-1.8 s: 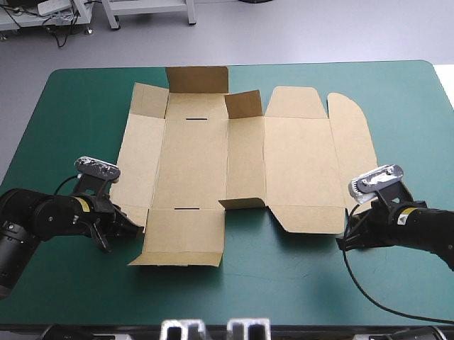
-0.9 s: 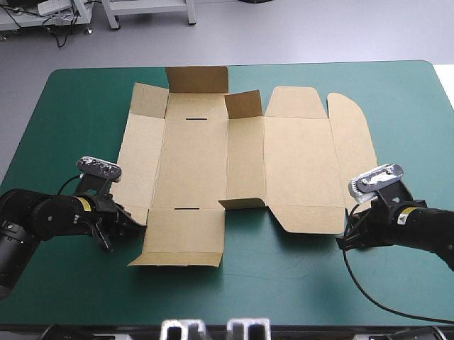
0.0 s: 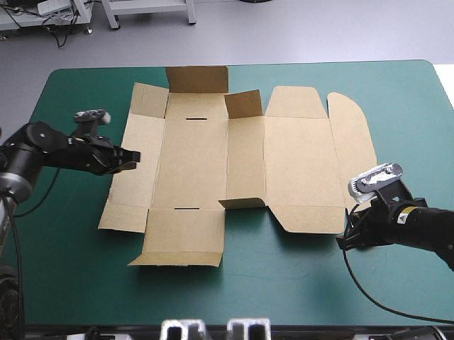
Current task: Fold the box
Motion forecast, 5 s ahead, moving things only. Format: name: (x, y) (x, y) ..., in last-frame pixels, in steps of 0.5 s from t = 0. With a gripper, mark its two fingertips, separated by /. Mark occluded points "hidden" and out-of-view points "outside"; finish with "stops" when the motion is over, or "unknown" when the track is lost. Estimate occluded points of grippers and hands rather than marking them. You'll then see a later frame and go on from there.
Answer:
brown cardboard box: (234, 164) (234, 164) (234, 164) (235, 164) (237, 163) (255, 152) (279, 148) (255, 180) (250, 198) (256, 202) (257, 203)
left gripper: (140, 156)/(135, 166) (123, 183)/(104, 192) (132, 180)/(117, 189) (142, 182)/(129, 189) (147, 181)/(141, 185) (159, 150)/(156, 152) (182, 105)/(180, 104) (199, 104)/(196, 98) (207, 113)/(205, 106) (212, 117)/(211, 111) (214, 117)/(214, 110)
right gripper: (338, 242)/(345, 225) (338, 239)/(346, 220) (338, 239)/(346, 220) (338, 239)/(346, 220) (338, 239)/(346, 220) (338, 239)/(348, 215) (336, 227)/(350, 200) (348, 191)/(369, 162) (352, 153)/(378, 125) (346, 106)/(373, 85) (345, 87)/(365, 82)

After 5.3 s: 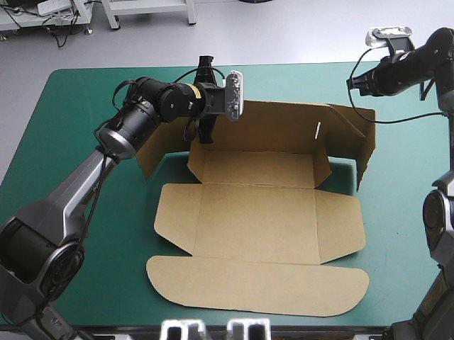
brown cardboard box: (258, 203) (255, 202) (249, 198) (248, 197) (247, 198) (251, 201) (255, 202) (259, 204) stops
left gripper: (214, 115)/(214, 109) (211, 113)/(211, 107) (204, 110)/(202, 103) (205, 109)/(203, 103) (205, 111)/(204, 104) (209, 116)/(209, 110) (212, 125)/(213, 118) (216, 132)/(217, 125) (217, 132)/(219, 126) stops
right gripper: (348, 84)/(360, 91) (340, 88)/(351, 97) (328, 96)/(340, 106) (323, 104)/(336, 113) (319, 118)/(326, 126) (319, 135)/(326, 136) (322, 141)/(327, 134) (324, 158)/(330, 141) (311, 161)/(323, 152) (307, 162)/(313, 147) (312, 160)/(314, 137)

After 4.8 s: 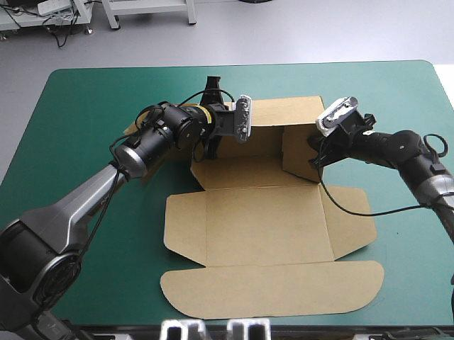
brown cardboard box: (260, 203) (263, 204) (273, 209) (280, 213) (286, 212) (288, 208) (281, 202) (275, 202) (275, 202) (273, 201) (291, 186)
left gripper: (219, 131)/(219, 125) (226, 146)/(226, 126) (249, 179)/(249, 140) (232, 154)/(230, 127) (192, 139)/(187, 113) (156, 126)/(148, 99) (148, 142)/(138, 117) (145, 166)/(136, 139) (146, 163)/(136, 137) (147, 163)/(138, 137) (144, 139)/(127, 115)
right gripper: (310, 163)/(308, 140) (313, 159)/(319, 135) (312, 158)/(319, 135) (311, 153)/(319, 134) (310, 132)/(320, 126) (306, 113)/(319, 118) (306, 120)/(320, 127) (311, 95)/(319, 104) (311, 128)/(320, 140) (305, 133)/(318, 145) (317, 118)/(331, 125)

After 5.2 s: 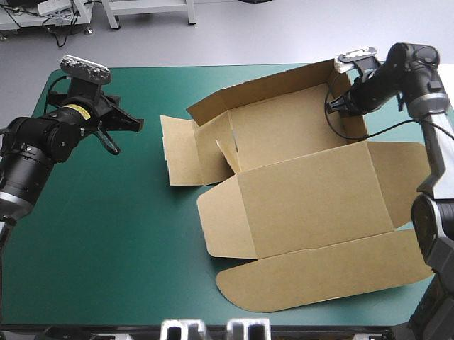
brown cardboard box: (304, 177) (312, 159) (302, 157) (298, 156) (300, 156) (304, 158) (298, 157) (291, 151) (275, 155) (257, 170) (260, 178)
left gripper: (142, 125)/(120, 101) (126, 116)/(110, 114) (136, 122)/(127, 127) (164, 126)/(158, 128) (192, 129)/(187, 126) (196, 109)/(190, 101) (202, 112)/(192, 101) (219, 103)/(206, 98) (212, 99)/(200, 109) (196, 110)/(185, 120) (194, 120)/(182, 130)
right gripper: (326, 108)/(340, 112) (350, 93)/(361, 99) (344, 91)/(356, 96) (341, 89)/(353, 95) (340, 89)/(352, 95) (331, 87)/(343, 92) (322, 85)/(334, 91) (319, 83)/(332, 89) (302, 87)/(315, 93) (281, 98)/(294, 103) (280, 105)/(293, 111)

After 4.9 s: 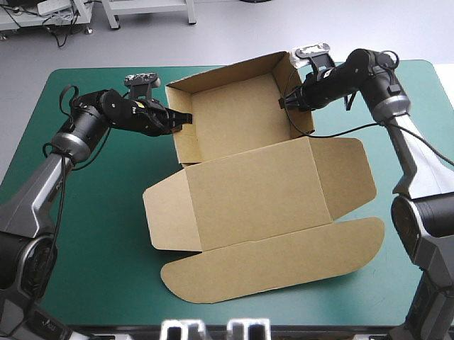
brown cardboard box: (260, 176) (259, 196) (262, 202) (262, 203) (262, 204) (262, 204) (262, 204) (262, 204) (262, 204) (262, 204) (315, 192)
left gripper: (192, 118)/(181, 128) (205, 129)/(190, 138) (216, 133)/(197, 141) (219, 134)/(200, 141) (219, 139)/(204, 146) (219, 132)/(206, 138) (215, 122)/(202, 128) (172, 128)/(157, 111) (155, 206)/(146, 196) (155, 217)/(148, 211) (155, 216)/(151, 218)
right gripper: (279, 103)/(292, 108) (282, 122)/(296, 130) (285, 132)/(301, 139) (282, 138)/(301, 146) (280, 139)/(296, 147) (282, 133)/(291, 144) (286, 120)/(296, 130) (305, 111)/(316, 119) (297, 116)/(308, 126) (287, 130)/(300, 139) (321, 114)/(336, 121)

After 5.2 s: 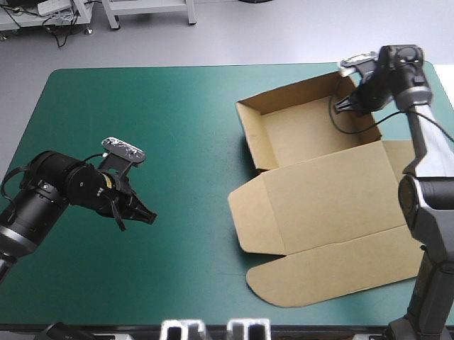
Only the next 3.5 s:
brown cardboard box: (336, 188) (399, 182) (407, 180) stops
left gripper: (155, 216)/(152, 220) (156, 215)/(152, 220) (156, 214)/(153, 219) (157, 212)/(154, 217) (159, 208)/(156, 213) (158, 212)/(155, 218) (156, 218)/(153, 224) (154, 224)/(151, 230)
right gripper: (335, 108)/(350, 113) (434, 107)/(447, 116) (437, 107)/(449, 121) outside (349, 136)/(371, 123) (349, 159)/(367, 143) (348, 188)/(362, 167) (348, 216)/(358, 192)

